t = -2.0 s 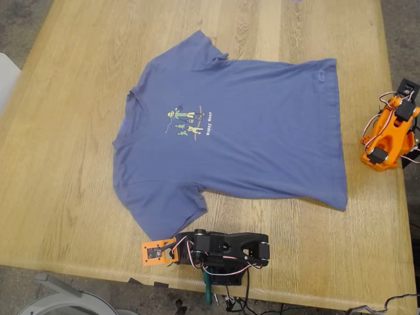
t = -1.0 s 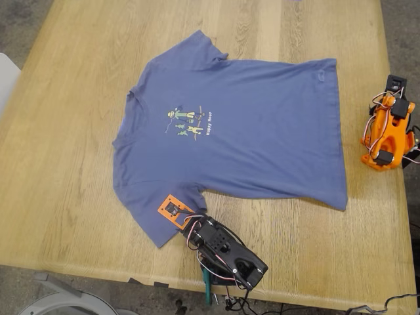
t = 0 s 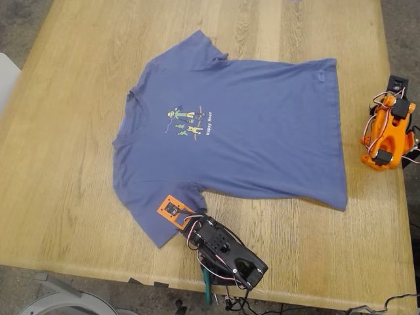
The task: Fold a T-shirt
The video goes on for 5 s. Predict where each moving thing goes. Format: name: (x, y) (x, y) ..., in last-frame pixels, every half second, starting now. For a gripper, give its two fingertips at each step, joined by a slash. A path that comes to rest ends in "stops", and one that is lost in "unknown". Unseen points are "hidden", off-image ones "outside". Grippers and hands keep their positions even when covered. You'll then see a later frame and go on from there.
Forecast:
left gripper: (177, 232)/(180, 228) (176, 235)/(179, 231) (166, 237)/(170, 231) (140, 240)/(152, 224) (133, 242)/(145, 213) (116, 219)/(129, 191) (108, 193)/(123, 172) (105, 175)/(120, 159) (103, 167)/(120, 154) (107, 166)/(123, 153) (110, 161)/(122, 152)
right gripper: (386, 103)/(389, 102) (386, 99)/(389, 99) (386, 86)/(392, 88) (391, 71)/(398, 77) (376, 62)/(388, 64) (347, 71)/(361, 64) (317, 98)/(329, 82) (287, 117)/(296, 97) (265, 128)/(271, 108) (252, 141)/(256, 121) (248, 144)/(252, 125)

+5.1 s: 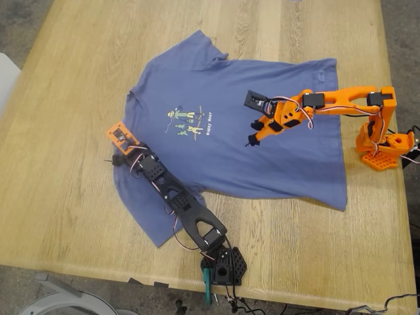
blue T-shirt: (226, 133) (226, 133) (226, 132) (225, 132) (223, 131) (224, 130) (225, 130) (229, 126) (235, 120) (242, 114) (249, 111)
left gripper: (110, 160)/(122, 152) (113, 158)/(122, 151) (115, 156)/(122, 151) (119, 155)/(124, 151) (127, 154)/(130, 151) (136, 151)/(139, 148) (145, 146)/(148, 143) (158, 135)/(162, 132) (177, 121)/(181, 120) (209, 116)/(213, 115) (238, 114)/(242, 115)
right gripper: (248, 144)/(251, 125) (249, 152)/(252, 134) (250, 161)/(253, 143) (244, 166)/(248, 148) (233, 164)/(238, 147) (230, 162)/(234, 147) (230, 159)/(234, 149) (233, 150)/(234, 144) (236, 132)/(237, 128) (237, 119)/(237, 115) (241, 105)/(240, 101)

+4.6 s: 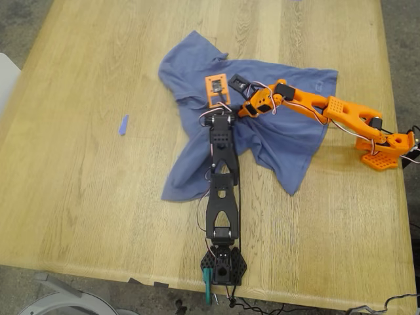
blue T-shirt: (243, 113) (250, 111) (258, 110) stops
left gripper: (216, 115)/(220, 114) (244, 114)/(247, 115) (271, 116)/(275, 117) (288, 126)/(292, 128) (288, 133)/(295, 136) (281, 136)/(294, 140) (274, 138)/(293, 144) (278, 137)/(293, 143) (282, 135)/(293, 143) (286, 134)/(291, 138) (283, 129)/(287, 132)
right gripper: (237, 116)/(237, 113) (242, 102)/(241, 98) (247, 93)/(246, 90) (250, 92)/(250, 88) stops

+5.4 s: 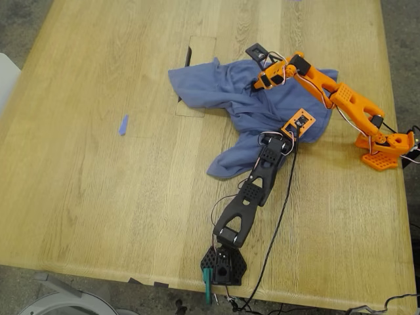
blue T-shirt: (259, 109) (249, 104) (243, 98) (240, 94) (237, 91) (233, 89) (244, 84) (260, 85) (276, 87) (291, 92) (304, 94)
left gripper: (279, 127)/(283, 129) (259, 114)/(263, 116) (244, 101)/(248, 103) (235, 88)/(239, 89) (225, 78)/(230, 80) (218, 71)/(223, 72) (218, 68)/(224, 69) (234, 69)/(240, 71) (249, 70)/(257, 73) (268, 73)/(276, 77) (285, 82)/(293, 86)
right gripper: (252, 89)/(251, 85) (252, 76)/(252, 73) (251, 63)/(250, 60) (248, 50)/(249, 46) (250, 36)/(251, 32) (255, 25)/(256, 21) (266, 15)/(268, 11) (288, 13)/(290, 9) (310, 10)/(312, 7) (331, 18)/(333, 14) (353, 22)/(356, 18)

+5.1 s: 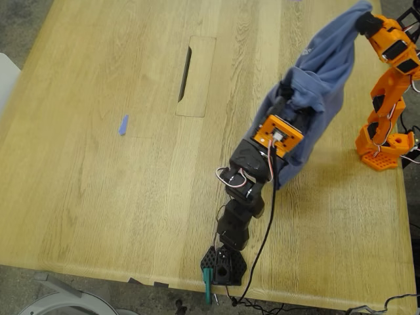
blue T-shirt: (307, 94) (324, 105) (331, 111) (323, 111) (315, 113) (310, 116) (299, 123) (287, 132) (280, 137) (273, 138) (268, 138)
left gripper: (289, 84)/(296, 88) (311, 99)/(318, 104) (319, 110)/(326, 116) (298, 112)/(305, 118) (278, 114)/(285, 117) (273, 116)/(279, 119) (263, 118)/(269, 121) (251, 121)/(257, 123) (234, 123)/(240, 124) (216, 126)/(221, 127) (203, 129)/(208, 129)
right gripper: (358, 22)/(361, 18) (366, 34)/(368, 30) (369, 42)/(371, 38) (365, 46)/(366, 41) (356, 53)/(356, 48) (343, 61)/(343, 56) (328, 67)/(328, 62) (313, 72)/(313, 68) (296, 79)/(296, 75) (276, 80)/(276, 76) (261, 85)/(261, 81)

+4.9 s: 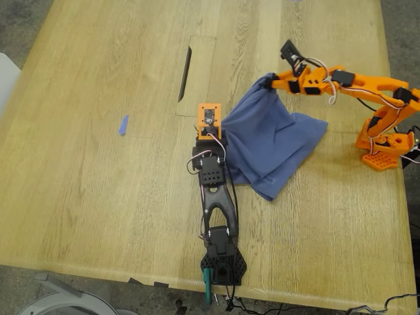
blue T-shirt: (269, 138) (264, 137) (257, 133) (252, 127) (252, 128) (253, 129) (261, 129) (266, 133) (268, 136) (270, 140) (271, 141)
left gripper: (205, 129)/(210, 129) (195, 128)/(199, 127) (186, 126)/(191, 125) (182, 122)/(187, 121) (183, 121)/(188, 120) (186, 121)/(191, 120) (198, 126)/(203, 125) (213, 137)/(217, 137) (225, 147)/(229, 147) (238, 157)/(241, 158) (268, 166)/(272, 168)
right gripper: (264, 85)/(264, 81) (250, 85)/(250, 81) (238, 79)/(238, 76) (230, 72)/(231, 68) (233, 74)/(234, 71) (239, 76)/(239, 73) (254, 75)/(253, 72) (270, 79)/(268, 76) (287, 92)/(285, 89) (304, 105)/(302, 102) (313, 118)/(311, 116)

